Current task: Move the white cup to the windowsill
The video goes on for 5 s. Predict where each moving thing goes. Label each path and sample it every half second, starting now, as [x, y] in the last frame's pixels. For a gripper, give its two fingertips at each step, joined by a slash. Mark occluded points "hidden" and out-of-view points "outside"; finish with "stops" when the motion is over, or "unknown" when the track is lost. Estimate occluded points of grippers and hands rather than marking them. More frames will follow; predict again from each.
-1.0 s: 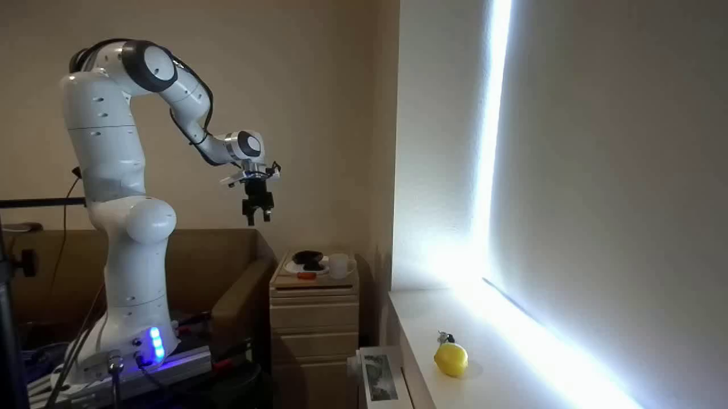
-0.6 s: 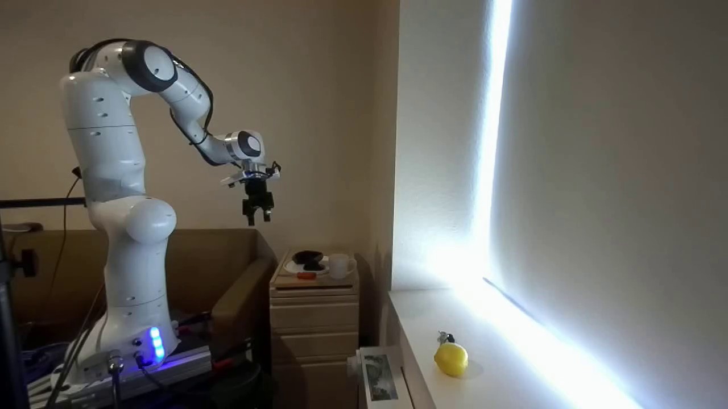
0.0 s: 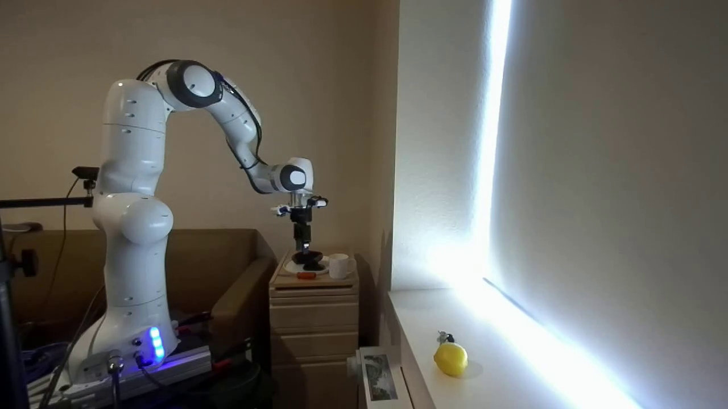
gripper: [306, 253]/[299, 250] [310, 258]/[305, 254] [313, 249]/[315, 241] [320, 251]/[324, 242] [333, 262]/[340, 250] [330, 268]/[339, 257] [327, 272]/[336, 263] [329, 271]/[333, 267] [331, 270]/[332, 270] [333, 261]/[333, 260] [321, 251]/[322, 251]

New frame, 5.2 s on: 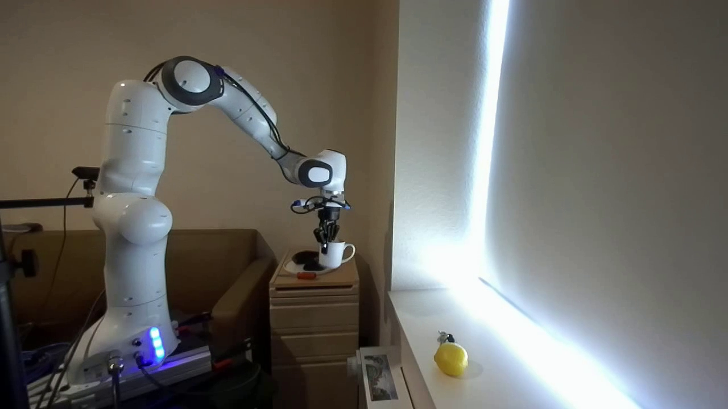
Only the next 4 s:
white cup: [333, 254] [354, 275] [374, 285] [395, 285] [414, 287] [418, 297] [421, 301] stops
gripper: [326, 253]/[326, 253] [343, 279]/[344, 279] [351, 284]/[352, 283] [380, 283]/[381, 283] [403, 284]/[405, 283] [400, 300]/[401, 300] [408, 299]/[410, 299] [406, 300]/[418, 299] [402, 277]/[428, 272]

